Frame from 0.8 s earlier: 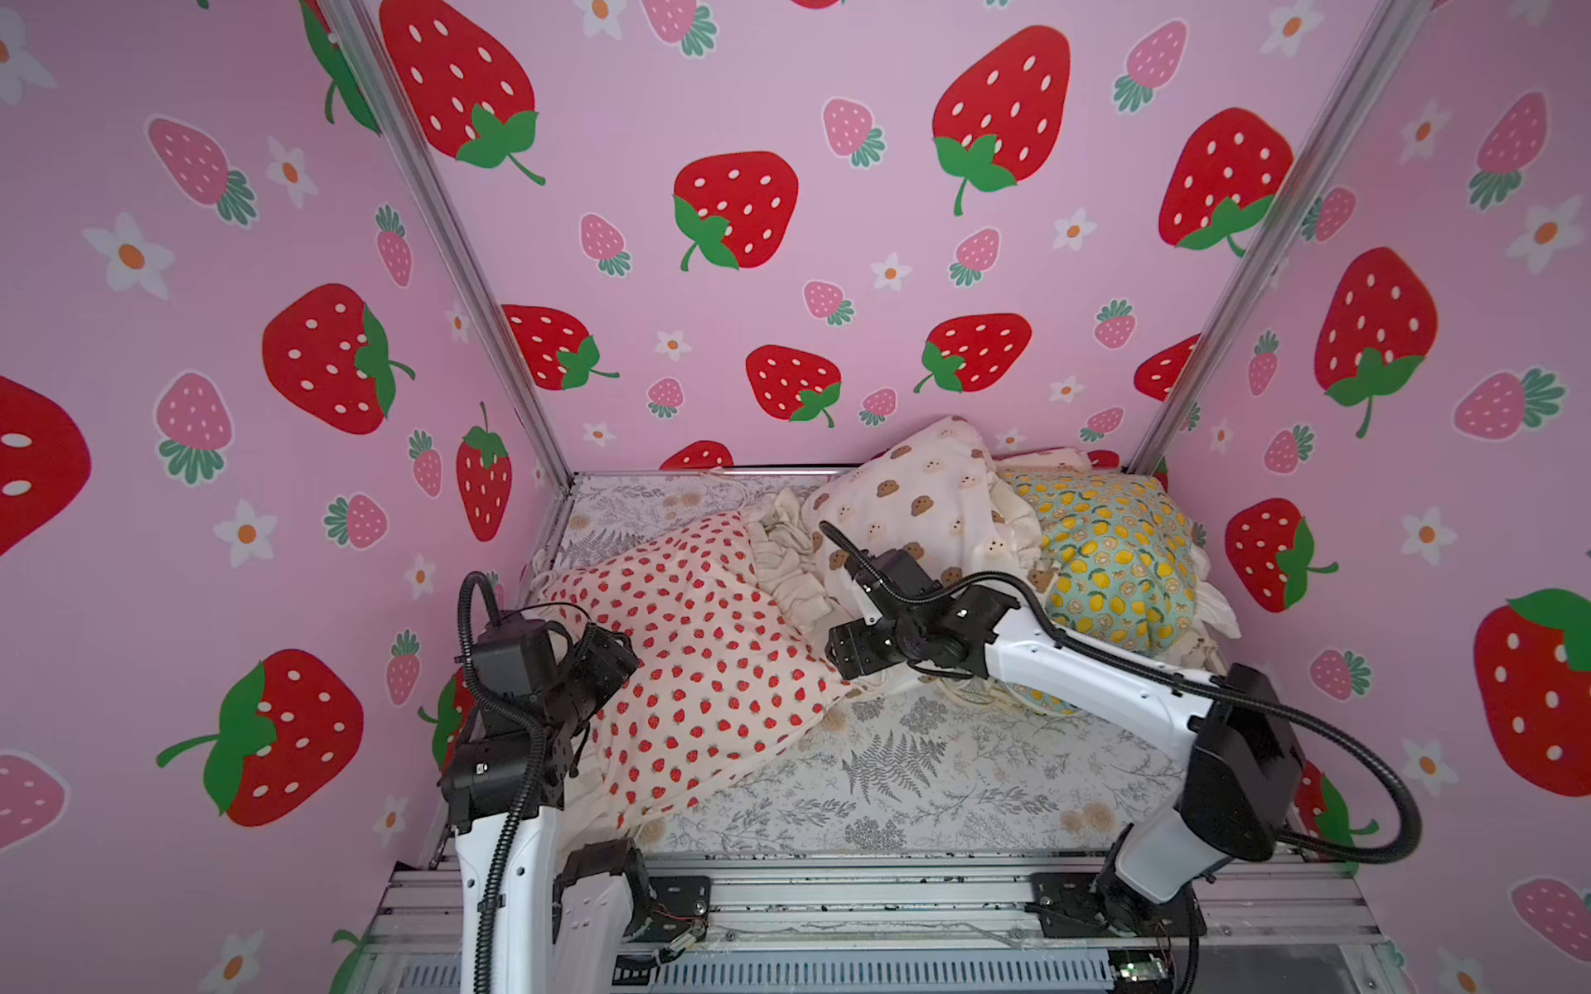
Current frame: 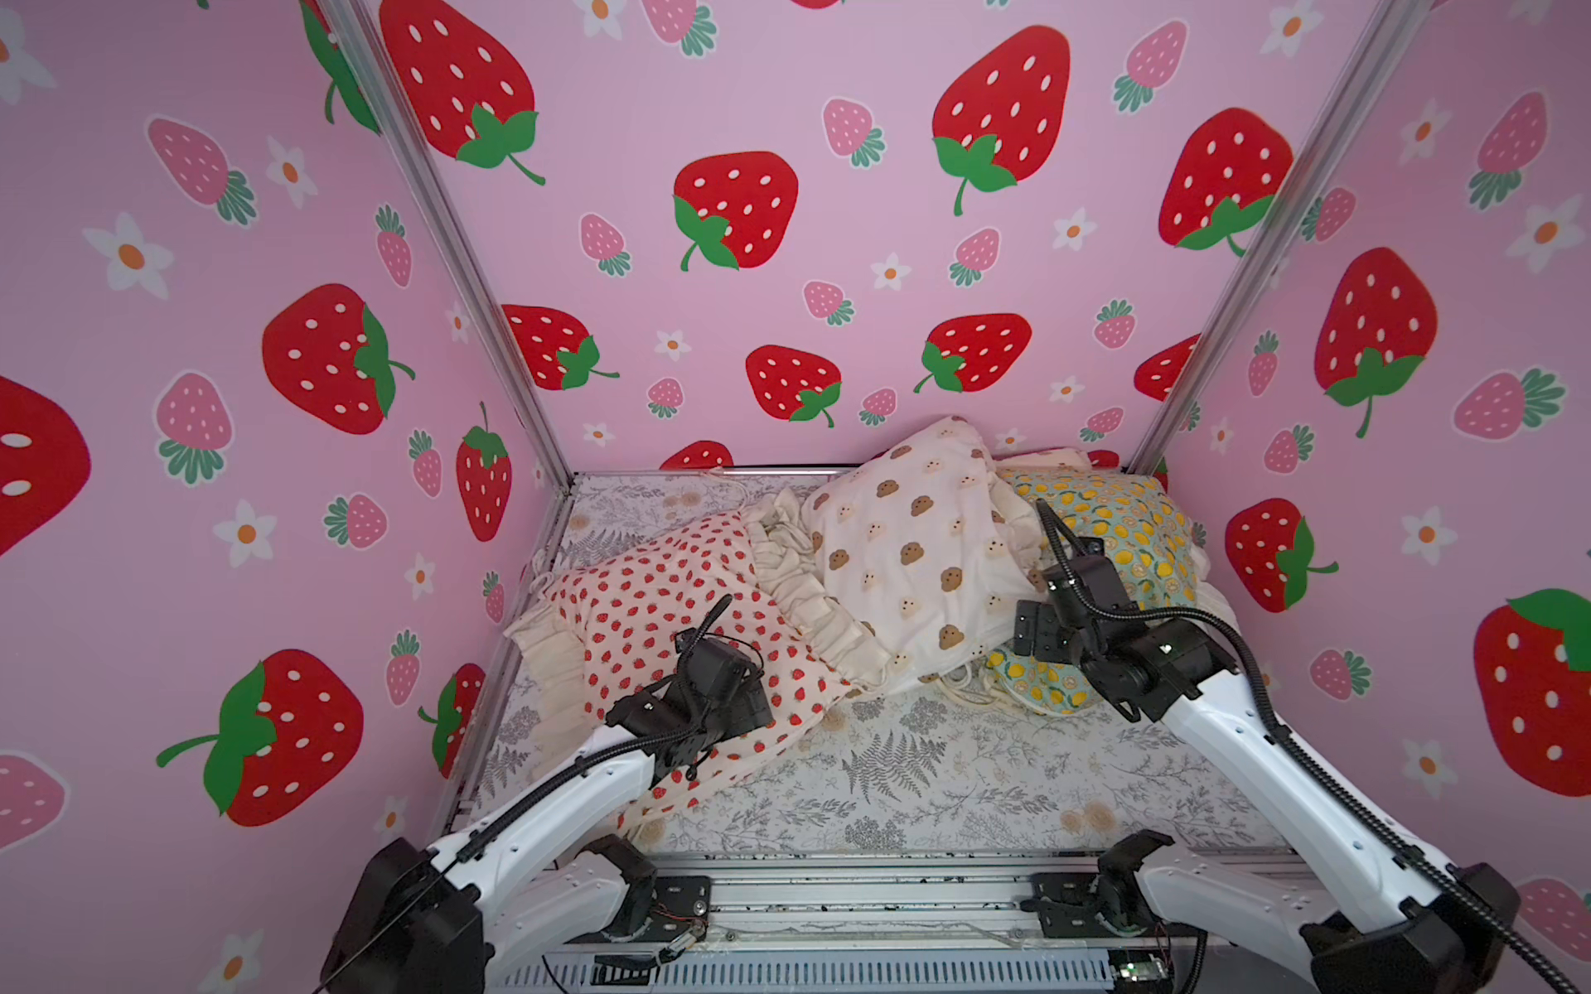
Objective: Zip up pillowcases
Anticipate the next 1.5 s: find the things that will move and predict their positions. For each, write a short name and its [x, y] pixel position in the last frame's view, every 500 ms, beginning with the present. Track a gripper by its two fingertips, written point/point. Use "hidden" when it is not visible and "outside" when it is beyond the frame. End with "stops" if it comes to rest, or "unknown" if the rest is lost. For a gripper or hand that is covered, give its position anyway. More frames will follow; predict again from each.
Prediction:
strawberry print ruffled pillow: [679, 659] [665, 638] [656, 624] [658, 624]
robot's left gripper: [702, 719]/[759, 697] [641, 682]/[691, 648] [591, 645]/[648, 615] [613, 628]/[670, 614]
robot's right gripper: [1027, 618]/[1102, 626] [1084, 627]/[1153, 649] [1087, 611]/[1152, 625] [1072, 615]/[1136, 624]

